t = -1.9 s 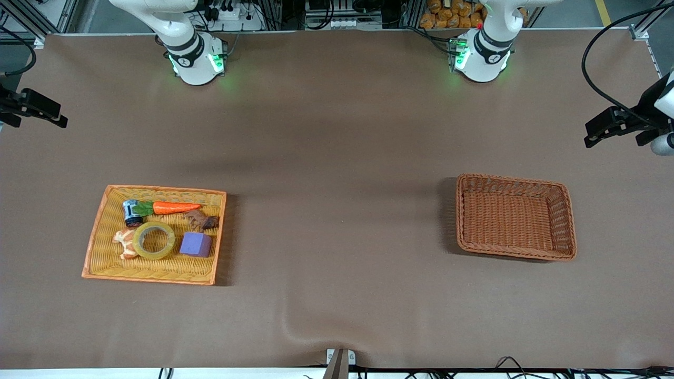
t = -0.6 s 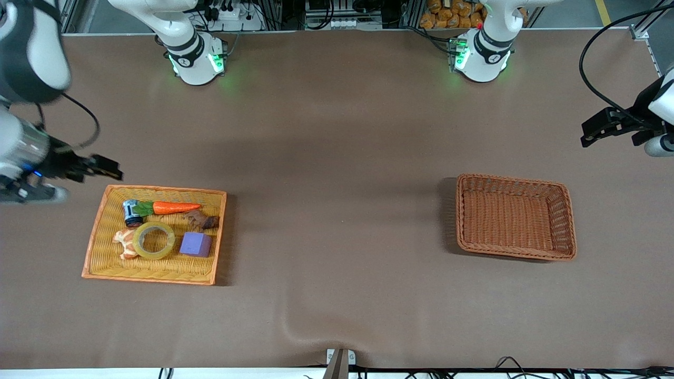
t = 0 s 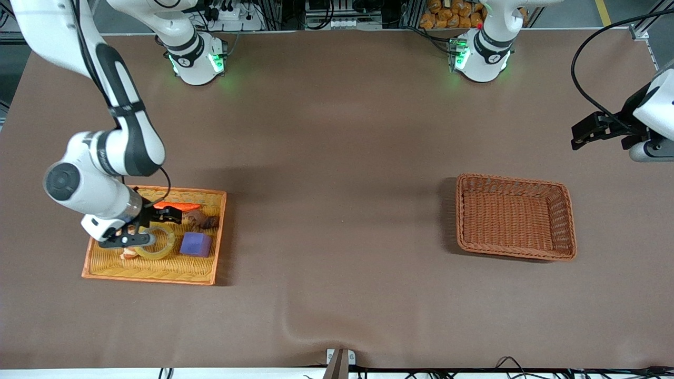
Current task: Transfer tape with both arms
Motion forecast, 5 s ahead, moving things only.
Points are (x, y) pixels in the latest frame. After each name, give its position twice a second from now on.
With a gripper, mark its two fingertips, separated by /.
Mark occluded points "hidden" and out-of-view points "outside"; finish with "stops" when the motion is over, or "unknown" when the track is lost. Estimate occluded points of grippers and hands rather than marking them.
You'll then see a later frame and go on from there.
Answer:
yellow tape roll: (154, 240) (154, 240) (157, 240) (154, 240) (198, 232) (259, 221) (337, 206) (345, 207) stops
robot's left gripper: (576, 146)/(623, 144) (576, 146)/(623, 145) (578, 146)/(625, 144) (573, 146)/(620, 145) (574, 146)/(621, 144) (569, 144)/(615, 144) (567, 145)/(612, 145) (561, 145)/(607, 146) (546, 148)/(591, 150) (474, 175)/(513, 176) (397, 196)/(429, 189)
robot's right gripper: (147, 223)/(177, 220) (153, 231)/(181, 222) (162, 230)/(179, 223) (166, 231)/(173, 228) (154, 230)/(162, 227) (255, 220)/(263, 219) (351, 199)/(358, 198) (344, 204)/(360, 204) (270, 208)/(305, 213) (156, 197)/(196, 199) (58, 168)/(102, 165)

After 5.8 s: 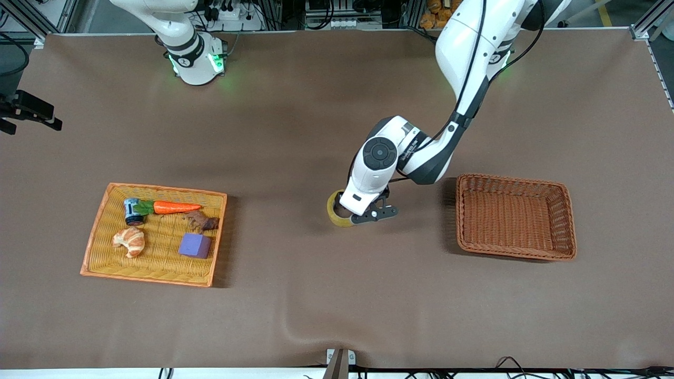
yellow tape roll: (345, 207) (345, 208) (342, 210) (378, 222) (448, 218) (500, 214) (507, 215) (515, 217) stops
robot's left gripper: (347, 204)/(374, 198) (346, 205)/(369, 200) (354, 208)/(361, 207) (387, 220)/(394, 218) (467, 218)/(475, 217) (523, 213)/(531, 213) (541, 210)/(548, 211) (532, 219)/(551, 223) (535, 227)/(567, 237) (552, 199)/(593, 201) (578, 177)/(623, 176)

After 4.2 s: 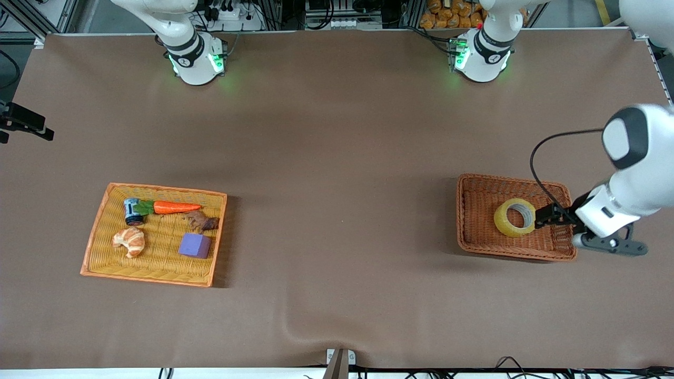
robot's left gripper: (539, 225)/(575, 231) (569, 181)/(612, 181) (581, 177)/(626, 176) (586, 152)/(635, 151) (565, 131)/(612, 132) (576, 113)/(624, 113) (579, 105)/(626, 104) (577, 107)/(624, 106) (572, 116)/(618, 114) stops
robot's right gripper: (9, 139)/(51, 136) (14, 141)/(56, 137) (17, 141)/(58, 138) (22, 142)/(63, 138) stops

